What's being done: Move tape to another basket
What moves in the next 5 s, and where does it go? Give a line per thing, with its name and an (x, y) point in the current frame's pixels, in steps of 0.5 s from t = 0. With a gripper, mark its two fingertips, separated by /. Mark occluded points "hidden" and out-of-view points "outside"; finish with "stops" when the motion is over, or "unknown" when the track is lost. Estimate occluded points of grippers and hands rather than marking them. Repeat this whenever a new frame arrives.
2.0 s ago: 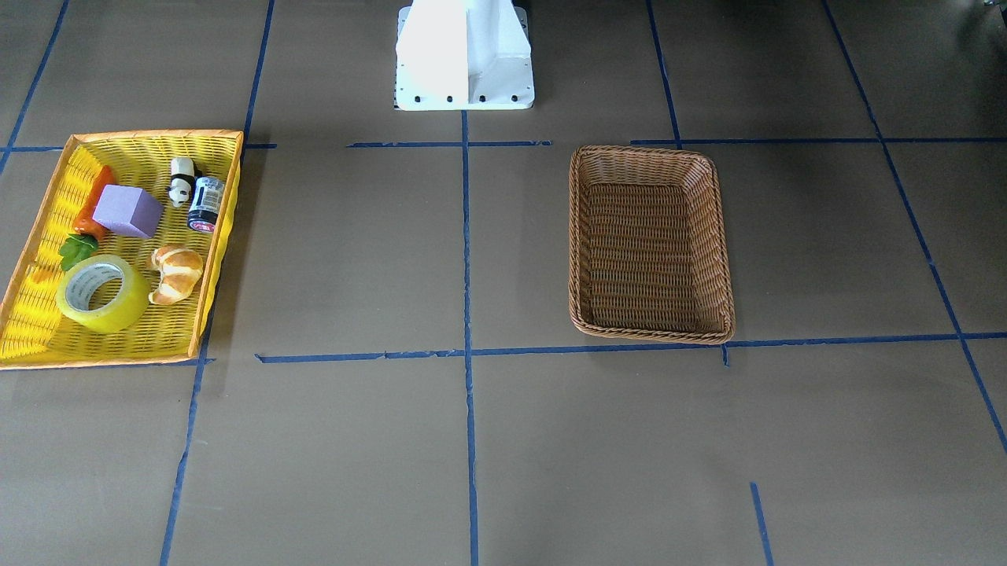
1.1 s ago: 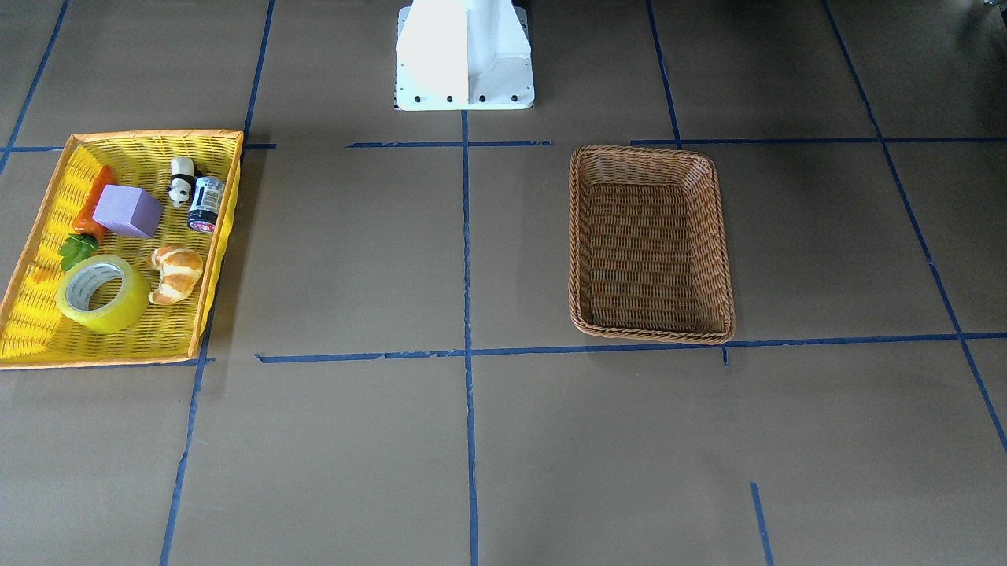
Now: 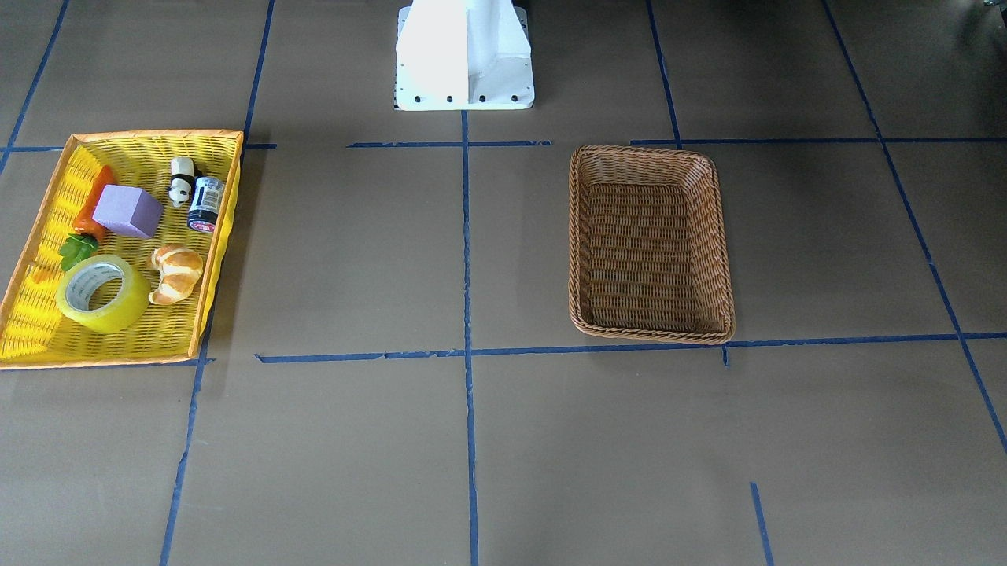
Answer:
robot's right gripper: outside outside outside outside (51, 289)/outside (84, 308)/(25, 319) (91, 307)/(32, 319) (96, 299)/(38, 312) (106, 294)/(49, 307) (107, 295)/(56, 306) (83, 302)/(71, 305)

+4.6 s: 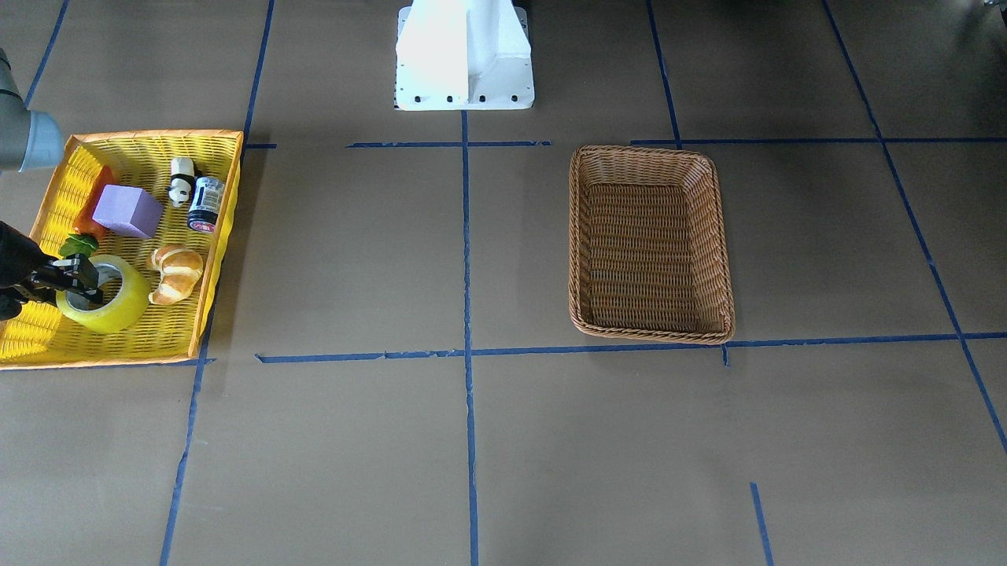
yellow tape roll: (102, 294) (92, 280) (83, 266) (142, 246) (248, 200) (355, 154) (405, 108) (424, 74) (440, 50) (457, 27) (464, 19)
robot's left gripper: outside outside outside outside/(969, 218) (890, 240)/(844, 231) (794, 219)/(761, 208) (725, 182)/(705, 164) (612, 109)/(607, 81) (548, 44)/(553, 6) (508, 15)/outside (485, 8)/outside
robot's right gripper: (104, 297)/(65, 306) (72, 300)/(61, 303) (57, 275)/(45, 278) (129, 281)/(118, 284) (275, 235)/(267, 237) (364, 165)/(358, 168) (400, 124)/(396, 130) (438, 83)/(435, 91) (456, 42)/(454, 52) (462, 32)/(460, 42) (465, 33)/(463, 42)

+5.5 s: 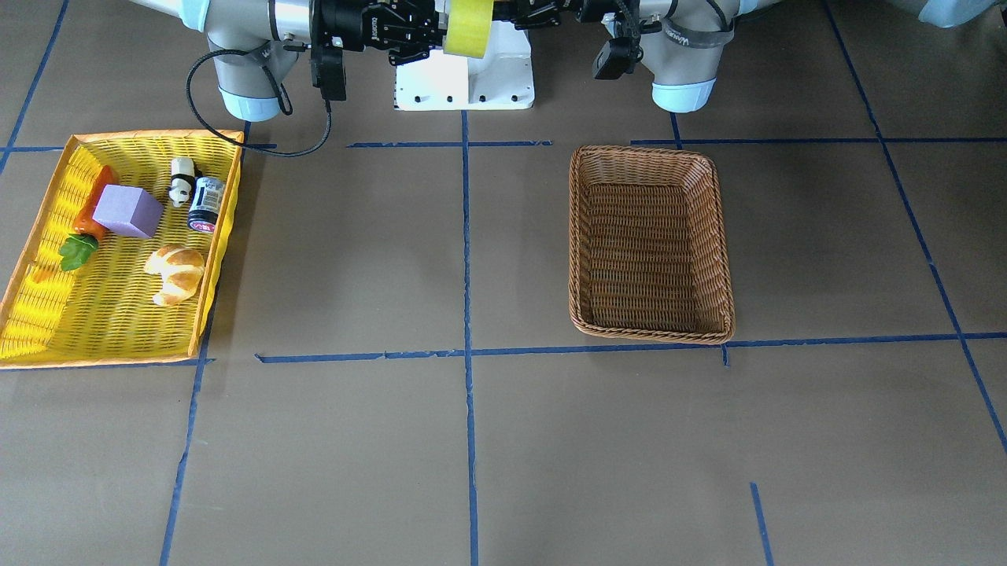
yellow tape roll: (467, 17) (471, 19) (474, 20) (480, 17) (486, 13) (505, 25) (536, 69) (566, 133) (593, 168) (620, 203) (642, 232)
robot's left gripper: (477, 11)/outside (468, 10)/outside (462, 8)/outside outside outside outside (519, 63)/(516, 56) (546, 136)/(539, 131) (576, 185)/(567, 181) (619, 225)/(608, 224) (613, 230)/(602, 229)
robot's right gripper: (468, 30)/(466, 39) (469, 28)/(467, 37) (472, 21)/(469, 38) (467, 5)/(460, 50) (465, 6)/(458, 52) (462, 12)/(455, 56) (455, 38)/(447, 84) (446, 129)/(418, 168) (398, 222)/(344, 245) (301, 277)/(233, 291) (139, 304)/(65, 325)

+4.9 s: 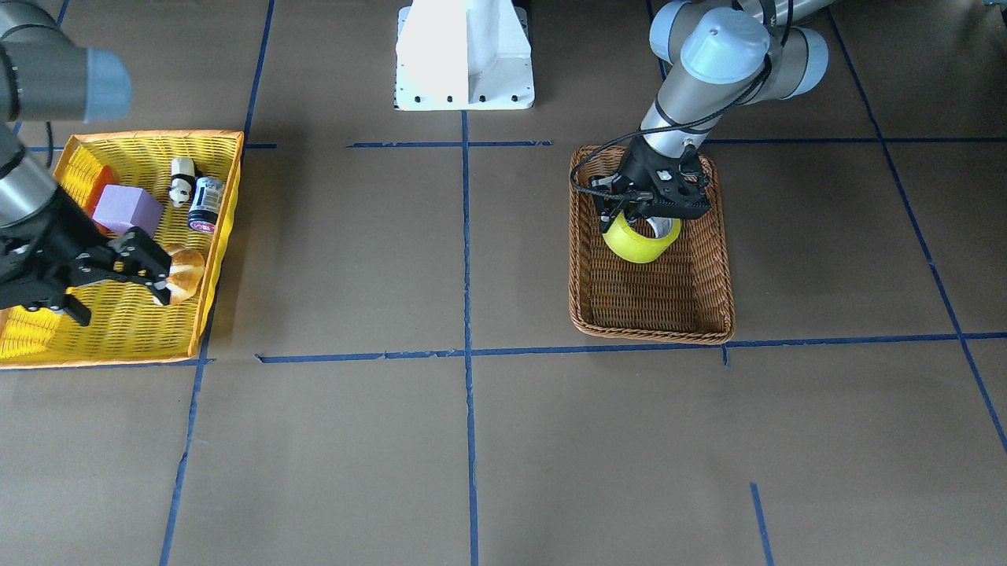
robot's left gripper: (615, 229)/(604, 229) (617, 234)/(607, 234) (626, 239)/(613, 239) (658, 237)/(617, 236) (713, 204)/(654, 200) (856, 210)/(790, 199) (965, 211)/(902, 201) (1000, 199)/(941, 194) outside/(999, 188) outside outside
robot's right gripper: (168, 301)/(94, 320) (62, 305)/outside (36, 298)/outside (20, 293)/outside outside outside outside outside stops

